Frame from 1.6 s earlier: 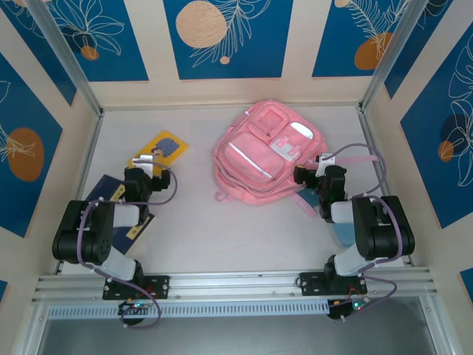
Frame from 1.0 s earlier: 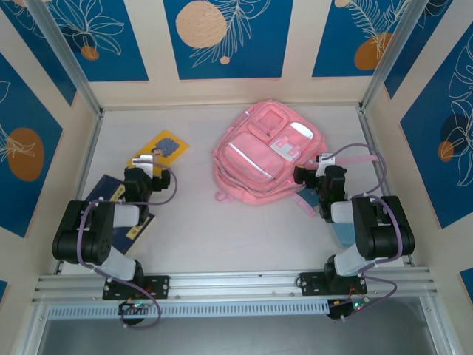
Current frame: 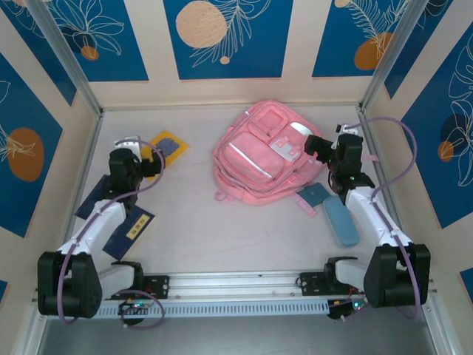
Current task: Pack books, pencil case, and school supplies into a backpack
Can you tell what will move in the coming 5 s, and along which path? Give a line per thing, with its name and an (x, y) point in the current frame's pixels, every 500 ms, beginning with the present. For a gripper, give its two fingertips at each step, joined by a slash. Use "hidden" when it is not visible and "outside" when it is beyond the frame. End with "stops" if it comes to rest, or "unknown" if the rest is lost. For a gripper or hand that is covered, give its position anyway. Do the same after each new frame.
pink backpack: (268, 152) (257, 157) (247, 161) (236, 168) (224, 177) (227, 173) (230, 169) (229, 168) (228, 167) stops
robot's left gripper: (130, 155)/(157, 152) (141, 162)/(166, 157) (145, 173)/(169, 166) (148, 174)/(170, 167) (204, 178)/(217, 179) (241, 185)/(248, 186) (242, 170)/(254, 173) (239, 178)/(248, 183) (243, 175)/(243, 175) (234, 158)/(234, 158) (231, 152)/(231, 152)
robot's right gripper: (320, 136)/(344, 147) (271, 129)/(290, 138) (225, 147)/(243, 151) (187, 170)/(202, 172) (264, 155)/(277, 165) (277, 170)/(290, 180) (289, 173)/(301, 184) (290, 178)/(302, 188) (284, 179)/(297, 186) (271, 184)/(279, 185) (263, 180)/(270, 180)

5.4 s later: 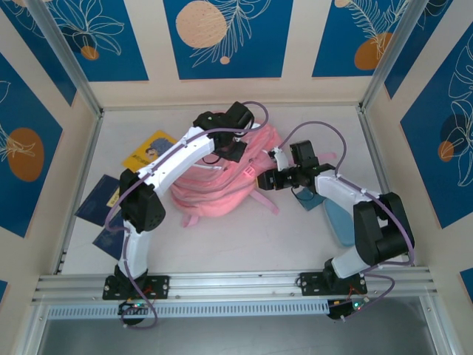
pink backpack: (225, 164) (223, 164) (222, 164) (222, 165) (230, 163) (239, 161) (242, 160) (241, 159) stops
robot's left gripper: (230, 152)/(230, 152) (228, 151)/(228, 151) (228, 151)/(228, 151) (229, 151)/(229, 151) (239, 155)/(242, 155) (225, 150)/(239, 155) (248, 166)/(259, 175) (252, 170)/(256, 173) (256, 165)/(256, 165) (255, 162)/(255, 162) (254, 160)/(254, 160)
robot's right gripper: (259, 179)/(268, 178) (259, 181)/(261, 181) (257, 182)/(261, 180) (255, 185)/(255, 185) (244, 198)/(245, 198) (279, 181)/(279, 181) (278, 180)/(278, 180) (279, 180)/(279, 180) (257, 194)/(258, 194) (274, 177)/(283, 184) (274, 164)/(279, 172)

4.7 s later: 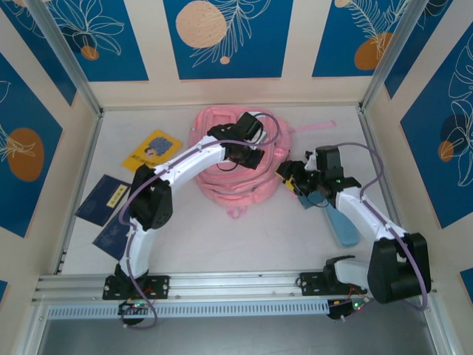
pink backpack: (239, 156) (238, 157) (231, 155) (223, 152) (222, 152) (222, 152) (222, 152) (224, 153) (229, 155) (234, 157) (240, 160)
robot's left gripper: (255, 161)/(255, 161) (253, 161)/(253, 161) (223, 168)/(235, 171) (214, 193)/(225, 193) (217, 188)/(226, 188) (222, 187)/(222, 187) (222, 188)/(225, 188) (221, 190)/(221, 190) (210, 196)/(210, 196) (214, 195)/(214, 195) (236, 198)/(236, 198)
robot's right gripper: (280, 169)/(287, 179) (268, 167)/(272, 173) (251, 166)/(252, 167) (238, 161)/(239, 161) (238, 161)/(238, 161) (238, 161)/(238, 161) (238, 161)/(238, 161) (245, 165)/(245, 166) (256, 176)/(256, 176) (269, 168)/(277, 175) (260, 165)/(268, 174)

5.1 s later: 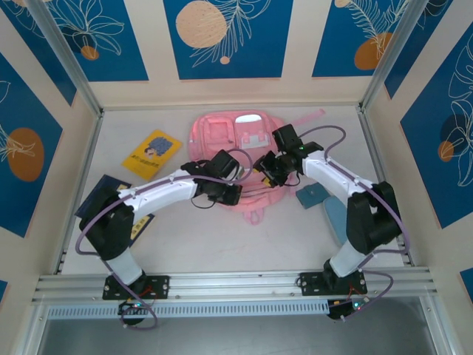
pink backpack: (242, 160) (243, 161) (245, 161) (246, 161) (247, 161) (248, 160) (245, 155) (239, 149) (236, 146) stops
navy book with yellow label: (123, 230) (123, 230) (123, 230) (123, 230) (123, 230) (123, 230) (123, 230) (124, 230) (126, 229) (137, 224) (154, 220)
robot's left gripper: (237, 199)/(237, 199) (238, 200)/(238, 200) (236, 201)/(236, 201) (229, 198)/(229, 198) (213, 189)/(213, 189) (203, 176)/(203, 176) (194, 157)/(203, 158) (147, 168)/(172, 164) (128, 228)/(153, 216) (138, 228)/(160, 213) (192, 214)/(212, 200)
robot's right gripper: (258, 168)/(266, 177) (253, 174)/(260, 183) (261, 171)/(263, 172) (267, 159)/(268, 160) (270, 158)/(271, 159) (269, 157)/(270, 158) (265, 158)/(266, 159) (249, 149)/(261, 159) (253, 156)/(269, 166) (255, 161)/(271, 171) (260, 172)/(276, 181)

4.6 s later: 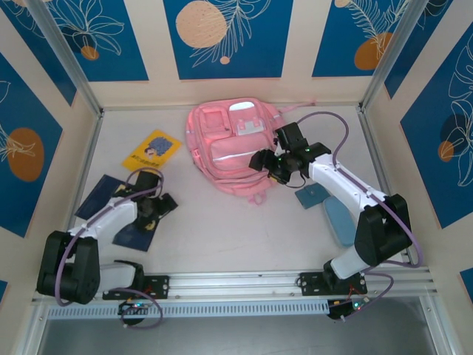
navy book with yellow label: (140, 223) (158, 219) (176, 215) (188, 213) (196, 215) (207, 217) (207, 217) (207, 217) (208, 217) (210, 215) (212, 205)
robot's left gripper: (149, 223)/(170, 207) (198, 213)/(218, 199) (164, 201)/(186, 189) (164, 211)/(181, 206) (175, 224)/(184, 221) (189, 228)/(196, 226) (188, 226)/(196, 223) (188, 228)/(197, 225) (190, 227)/(200, 224) (199, 218)/(208, 212) (202, 217)/(203, 216)
robot's right gripper: (256, 163)/(272, 172) (262, 175)/(276, 183) (234, 203)/(250, 206) (236, 207)/(251, 210) (238, 206)/(254, 209) (225, 211)/(236, 211) (223, 213)/(230, 213) (223, 213)/(229, 213) (223, 213)/(229, 213) (225, 214)/(230, 214) (223, 211)/(234, 212)

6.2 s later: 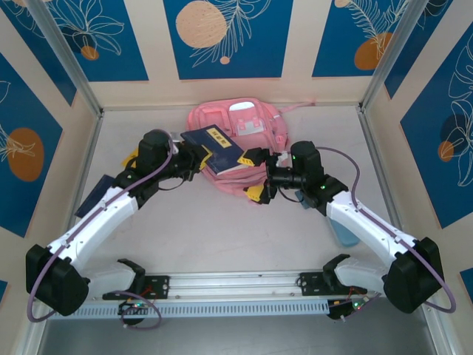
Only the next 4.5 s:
pink backpack: (236, 146) (236, 146) (236, 146) (236, 146) (236, 146) (236, 146) (236, 146) (238, 147) (243, 153) (244, 155)
navy book with yellow label: (216, 149) (215, 146) (226, 149) (243, 153) (271, 159) (299, 164) (299, 166) (302, 168) (301, 164) (265, 158)
robot's left gripper: (209, 154)/(210, 152) (210, 149)/(210, 147) (208, 154)/(208, 152) (190, 173)/(206, 157) (208, 150)/(234, 155) (237, 158)/(251, 168) (239, 160)/(248, 169) (245, 159)/(245, 159) (247, 134)/(247, 134) (251, 132)/(251, 132)
robot's right gripper: (242, 155)/(245, 183) (236, 146)/(235, 169) (229, 151)/(229, 159) (261, 150)/(262, 152) (306, 158)/(307, 160) (310, 167)/(311, 169) (310, 169)/(311, 171) (314, 173)/(315, 175) (314, 169)/(315, 171) (277, 163)/(278, 165)

